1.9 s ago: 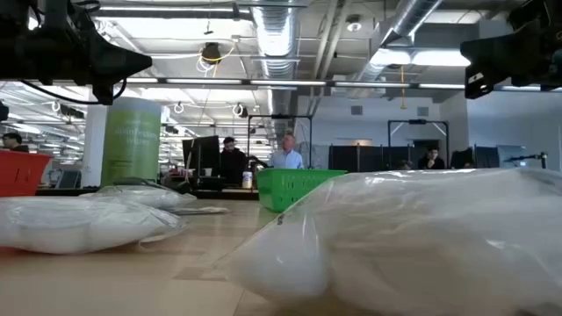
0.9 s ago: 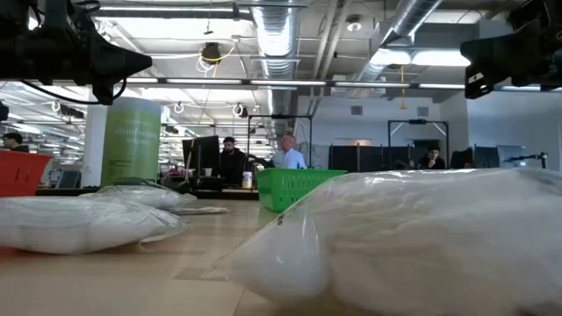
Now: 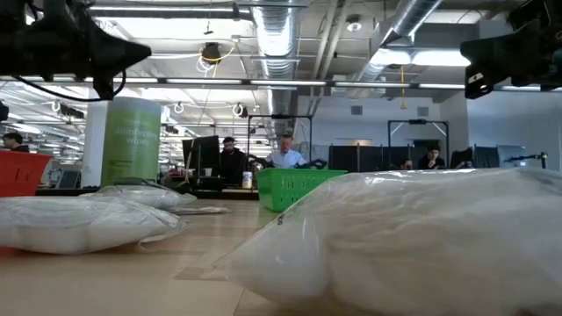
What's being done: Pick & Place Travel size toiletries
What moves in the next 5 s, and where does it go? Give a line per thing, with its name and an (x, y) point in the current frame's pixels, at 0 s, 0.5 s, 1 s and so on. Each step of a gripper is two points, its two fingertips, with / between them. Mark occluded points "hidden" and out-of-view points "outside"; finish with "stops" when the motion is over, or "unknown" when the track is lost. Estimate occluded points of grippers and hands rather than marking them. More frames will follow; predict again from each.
robot's left gripper: (152, 53)/(152, 53) outside (141, 2)/(141, 2) (156, 9)/(156, 9) outside outside outside outside outside outside outside
robot's right gripper: (460, 50)/(460, 50) outside outside outside outside outside outside outside outside outside outside

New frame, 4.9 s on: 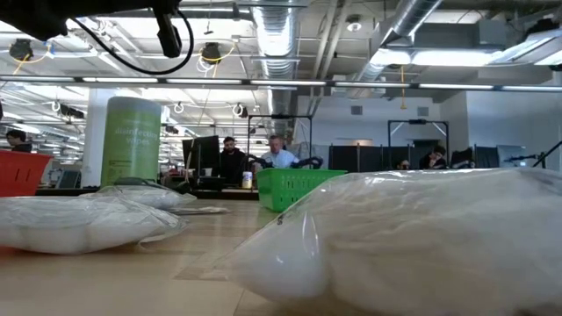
robot's left gripper: outside outside (232, 11)/(232, 11) (207, 75)/(207, 75) (181, 106)/(181, 106) (147, 149)/(147, 149) (148, 168)/(148, 168) (146, 181)/(146, 181) (155, 159)/(155, 159) (164, 123)/(164, 123) (152, 146)/(152, 146)
robot's right gripper: outside outside (385, 29)/(389, 43) (349, 60)/(355, 71) (314, 47)/(319, 57) (300, 39)/(304, 50) (299, 33)/(303, 45) (298, 32)/(302, 43) (296, 26)/(300, 38) stops

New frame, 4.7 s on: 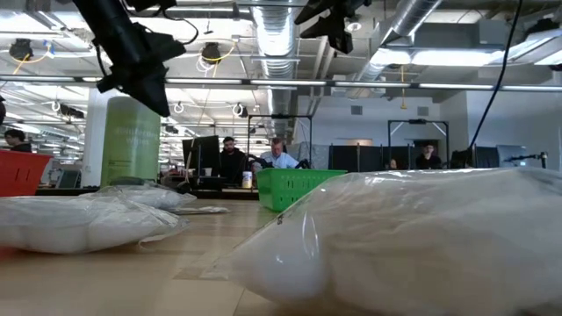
dark gray toiletry bottle: (133, 186) (133, 186) (133, 186) (149, 187) (165, 187) (174, 187) (174, 187) (174, 187) (172, 187) (169, 188) (167, 187)
robot's left gripper: (167, 118)/(167, 118) (144, 164)/(144, 164) (145, 165)/(145, 165) (139, 184)/(139, 184) (150, 189)/(150, 189) (174, 162)/(174, 162) (192, 158)/(191, 159) (178, 169)/(174, 170) (170, 186)/(167, 190) (173, 205)/(172, 209) (172, 204)/(177, 204)

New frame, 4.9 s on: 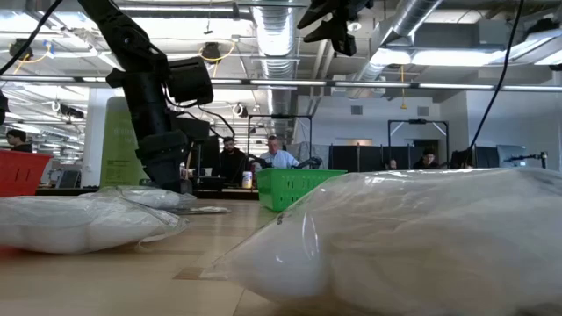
dark gray toiletry bottle: (168, 188) (163, 186) (159, 185) (132, 154) (97, 113) (42, 85) (6, 119) hidden hidden hidden hidden
robot's left gripper: (172, 203)/(177, 204) (175, 203)/(182, 202) (174, 202)/(181, 201) (191, 142)/(198, 131) (170, 111)/(169, 93) (88, 105)/(69, 83) (10, 149)/outside (10, 173)/outside outside (26, 120)/outside (107, 78)/(105, 70)

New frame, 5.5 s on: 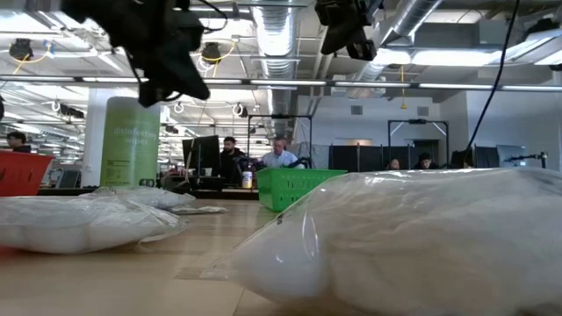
green plastic basket: (300, 190) (300, 190) (300, 190) (300, 190) (300, 190) (300, 190) (300, 190) (300, 190) (300, 190) (295, 189) (270, 189)
robot's left gripper: (209, 99)/(209, 98) (277, 93)/(277, 92) (279, 124)/(279, 124) (313, 112)/(313, 112) (329, 138)/(331, 137) (320, 149)/(321, 149) (308, 155)/(316, 156) (293, 173)/(298, 175) (286, 181)/(288, 182) (273, 184)/(273, 184) (246, 183)/(246, 184)
robot's right gripper: (323, 54)/(324, 54) (332, 57)/(332, 57) (374, 74)/(374, 74) (380, 81)/(380, 81) (395, 52)/(395, 52) (395, 46)/(395, 46) (394, 46)/(394, 46) (391, 42)/(391, 42) stops

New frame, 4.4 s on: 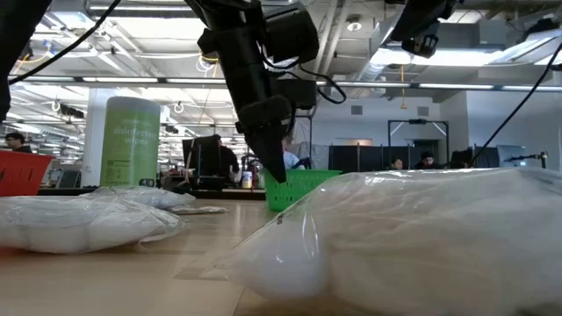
green plastic basket: (300, 190) (275, 189) (249, 188) (224, 188) stops
robot's left gripper: (280, 183)/(280, 183) (250, 185)/(250, 185) (225, 182)/(225, 182) (203, 182)/(203, 182) (210, 157)/(210, 158) (243, 74)/(248, 68) (258, 39)/(264, 31) (260, 33)/(267, 23) stops
robot's right gripper: (392, 40)/(392, 40) (392, 40)/(392, 40) (392, 40)/(392, 40) (392, 40)/(392, 40) (397, 43)/(397, 43) (444, 91)/(444, 91) (441, 148)/(441, 148) (466, 184)/(466, 184) (443, 203)/(443, 203) (410, 193)/(410, 193) (387, 189)/(387, 189)

